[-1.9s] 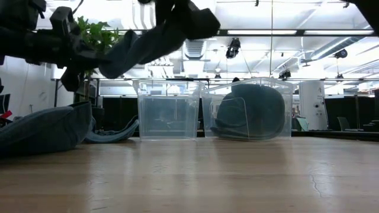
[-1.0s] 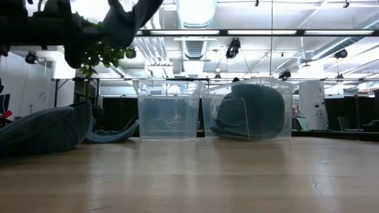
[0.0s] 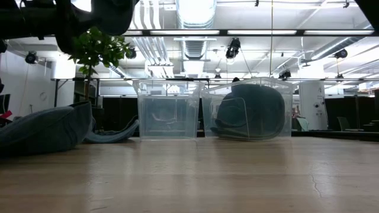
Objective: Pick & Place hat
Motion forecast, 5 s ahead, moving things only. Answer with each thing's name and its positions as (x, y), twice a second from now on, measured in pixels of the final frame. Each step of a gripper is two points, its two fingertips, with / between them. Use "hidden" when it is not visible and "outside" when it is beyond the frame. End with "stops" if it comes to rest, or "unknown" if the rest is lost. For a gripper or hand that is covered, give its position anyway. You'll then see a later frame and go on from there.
blue denim cap: (114, 7) (114, 7) (113, 7) (113, 9) (114, 10) (117, 11) (121, 10) (136, 9) (152, 8) (168, 54) (162, 87)
robot's left gripper: (100, 19)/(100, 19) (101, 21)/(101, 21) (100, 21)/(100, 20) (100, 24)/(100, 24) (99, 24)/(100, 23) (100, 23)/(100, 23) (100, 25)/(100, 25) (100, 27)/(100, 21) (99, 29)/(100, 22) stops
robot's right gripper: outside outside outside outside outside outside outside outside (176, 1)/(176, 1) (188, 45)/(188, 45) (183, 75)/(183, 75)

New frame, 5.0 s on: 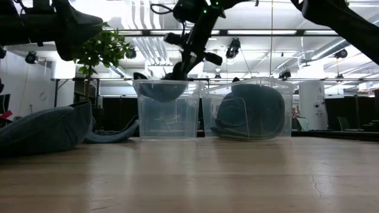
blue denim cap: (162, 87) (164, 99) (167, 111) (169, 123) stops
robot's left gripper: (100, 30)/(101, 22) (100, 31)/(101, 23) (100, 31)/(101, 23) (102, 34)/(102, 26) (104, 43)/(106, 35) (104, 39)/(105, 32) (106, 40)/(105, 31) (105, 37)/(105, 28) stops
robot's right gripper: (183, 75)/(183, 75) (188, 86)/(188, 86) (186, 89)/(192, 90) (179, 71)/(189, 75) (162, 49)/(171, 56) (122, 14)/(137, 31) (90, 79)/(110, 90) (62, 90)/(84, 103) (60, 95)/(82, 106) (58, 109)/(78, 120) (54, 116)/(69, 124)

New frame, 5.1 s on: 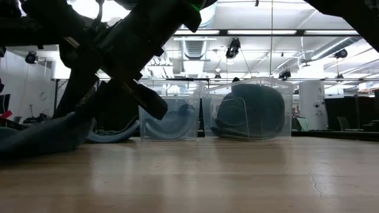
blue denim cap: (43, 135) (39, 121) (111, 56) (169, 6) (170, 46) (163, 88) (164, 100) (168, 109) stops
robot's left gripper: (105, 37)/(105, 28) (105, 37)/(105, 28) (105, 36)/(104, 27) (105, 37)/(104, 27) (105, 37)/(104, 27) (106, 37)/(105, 27) (107, 39)/(106, 29) (107, 41)/(106, 31) (108, 44)/(107, 35) (108, 39)/(105, 28) (110, 32)/(106, 22)
robot's right gripper: (56, 117)/(65, 122) (80, 97)/(80, 97) (156, 33)/(156, 33) outside (193, 32)/(193, 32) (184, 71)/(184, 71) (185, 84)/(186, 85) (180, 81)/(188, 83) (164, 54)/(172, 58) (153, 29)/(157, 33) (152, 18)/(154, 22)

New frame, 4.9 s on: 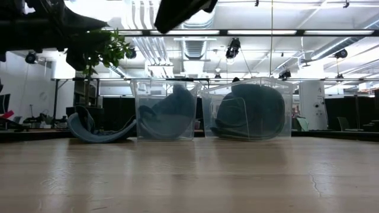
blue denim cap: (166, 124) (166, 124) (166, 124) (166, 124) (166, 124) (166, 124) (166, 124) (166, 124) (166, 124) (174, 124) (176, 124)
blue denim cap: (169, 111) (169, 111) (169, 111) (169, 111) (169, 111) (169, 111) (169, 111) (169, 111) (169, 111) (178, 111) (180, 111)
blue denim cap: (99, 129) (99, 129) (99, 129) (99, 129) (99, 129) (99, 129) (97, 128) (91, 124) (93, 99) (119, 62) (143, 30)
robot's left gripper: (108, 36)/(104, 26) outside (114, 53)/(113, 56) (93, 100)/(89, 108) (83, 127)/(76, 136) (83, 134)/(75, 145) (91, 133)/(87, 140) (93, 132)/(92, 132) (88, 83)/(88, 83) (117, 36)/(117, 37) outside
robot's right gripper: (158, 29)/(160, 32) outside (201, 4)/(198, 10) outside/(210, 3) outside outside outside stops

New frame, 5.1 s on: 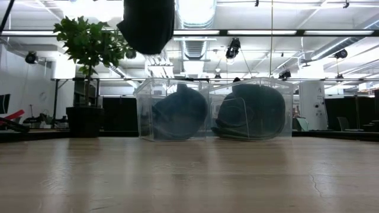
blue denim cap: (147, 24) (157, 57) (172, 83) (171, 83) (170, 83) (170, 83) (171, 80) stops
robot's left gripper: outside (162, 42)/(162, 42) (171, 69)/(171, 69) (166, 75)/(165, 80) (166, 60)/(167, 65) (161, 70)/(161, 75) (158, 60)/(157, 65) (154, 54)/(154, 59) (158, 61)/(159, 65) (153, 79)/(153, 83) (159, 53)/(161, 60)
robot's right gripper: outside outside (215, 12)/(212, 18) (212, 6)/(209, 13) (209, 2)/(206, 9) outside/(204, 7) stops

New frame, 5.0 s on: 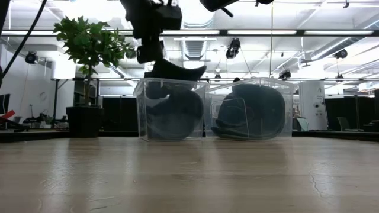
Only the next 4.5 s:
blue denim cap: (172, 79) (175, 91) (176, 96) stops
robot's left gripper: (159, 53)/(161, 60) (141, 49)/(143, 55) (149, 71)/(151, 75) outside outside outside outside (66, 7)/outside (69, 29)/(58, 22) (85, 49)/(80, 44)
robot's right gripper: outside/(203, 5) (213, 11)/(210, 18) outside outside outside outside (332, 11)/(328, 14) (339, 23)/(335, 25) (344, 36)/(340, 38) (329, 44)/(326, 45)

